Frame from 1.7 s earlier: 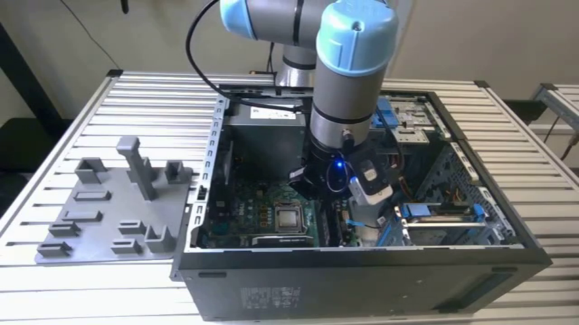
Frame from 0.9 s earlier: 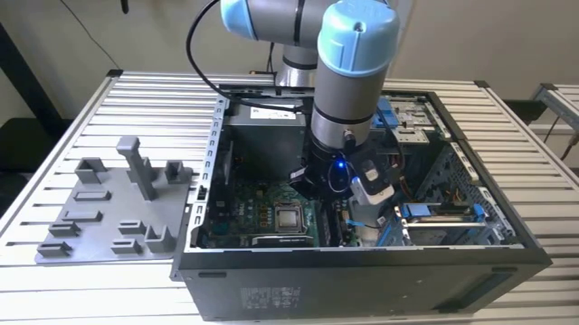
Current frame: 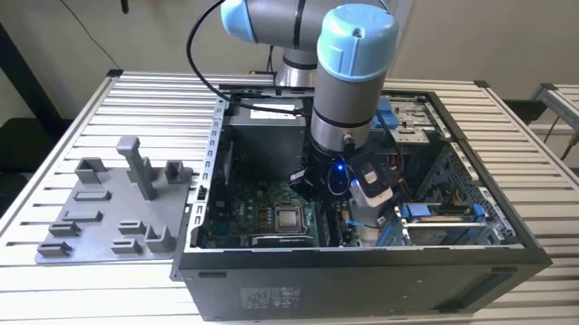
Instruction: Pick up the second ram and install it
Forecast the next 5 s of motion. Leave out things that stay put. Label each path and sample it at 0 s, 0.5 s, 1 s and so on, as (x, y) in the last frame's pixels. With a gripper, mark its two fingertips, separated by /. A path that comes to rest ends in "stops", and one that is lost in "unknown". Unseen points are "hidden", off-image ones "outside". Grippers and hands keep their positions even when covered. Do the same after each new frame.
gripper: (325, 209)/(323, 210) (327, 209)/(321, 209) (329, 202)/(322, 202) (330, 198)/(323, 198) stops

